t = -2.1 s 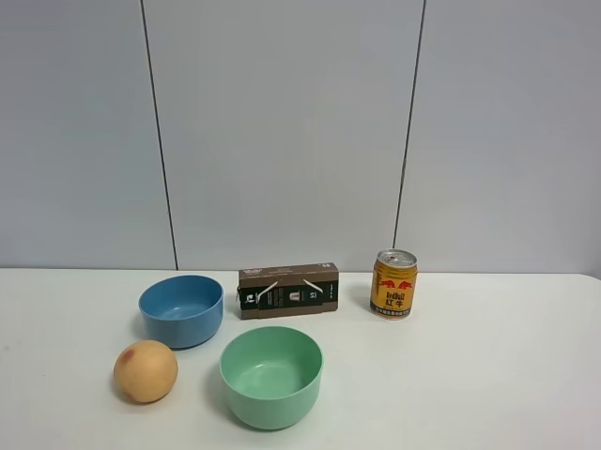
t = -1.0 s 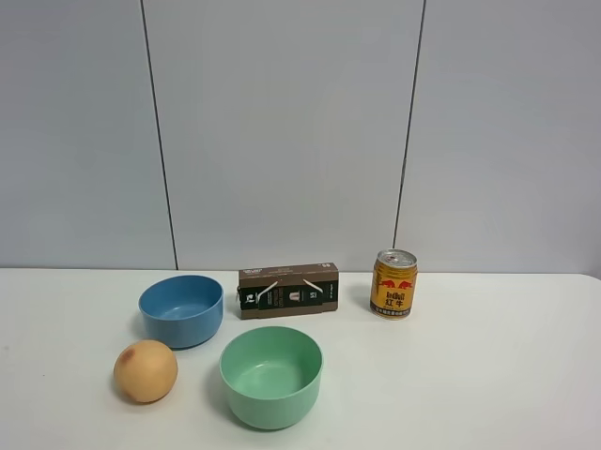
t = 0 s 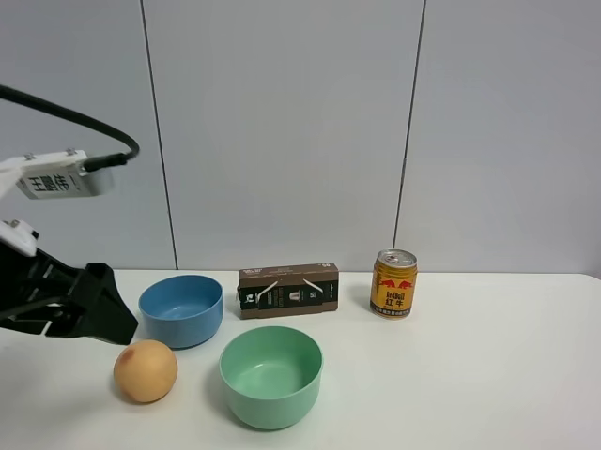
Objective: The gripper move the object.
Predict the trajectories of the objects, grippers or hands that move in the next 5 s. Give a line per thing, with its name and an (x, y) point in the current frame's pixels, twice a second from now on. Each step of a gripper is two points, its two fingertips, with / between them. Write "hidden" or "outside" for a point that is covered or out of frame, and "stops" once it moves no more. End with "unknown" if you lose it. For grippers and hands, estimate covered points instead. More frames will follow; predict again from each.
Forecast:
soft peach-colored ball with reddish spots: (146, 371) (146, 371) (146, 371) (146, 371) (146, 371) (146, 371) (146, 371) (147, 369) (141, 346) (189, 255) (324, 243)
black robot gripper: (128, 344)/(62, 326) (158, 352)/(85, 333) (168, 366)/(96, 347) (181, 363)/(107, 346) (179, 383)/(104, 363) (184, 386)/(108, 366) (176, 382)/(123, 369) (156, 389)/(139, 382) (147, 369)/(135, 362) (195, 275)/(184, 269) (327, 263)/(317, 257)

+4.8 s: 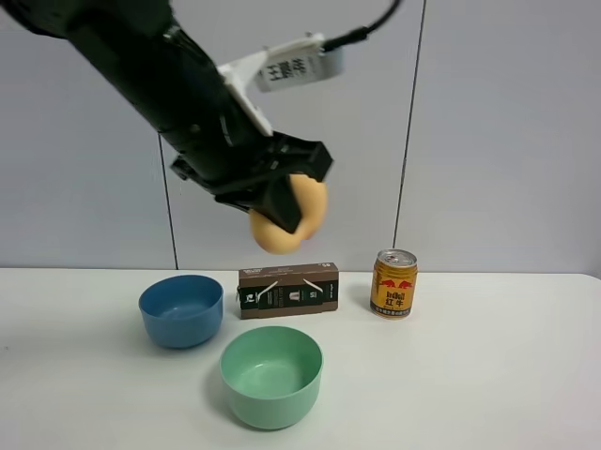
soft peach-colored ball with reddish spots: (288, 213) (399, 306) (397, 341) (399, 355) (407, 379) (400, 373) (398, 371) (396, 370) stops
black robot gripper: (293, 233)/(283, 227) (400, 327)/(391, 321) (398, 361)/(390, 354) (405, 370)/(384, 358) (433, 371)/(360, 333) (407, 302)/(331, 270) (264, 243)/(195, 226) (112, 208)/(39, 200) outside outside outside

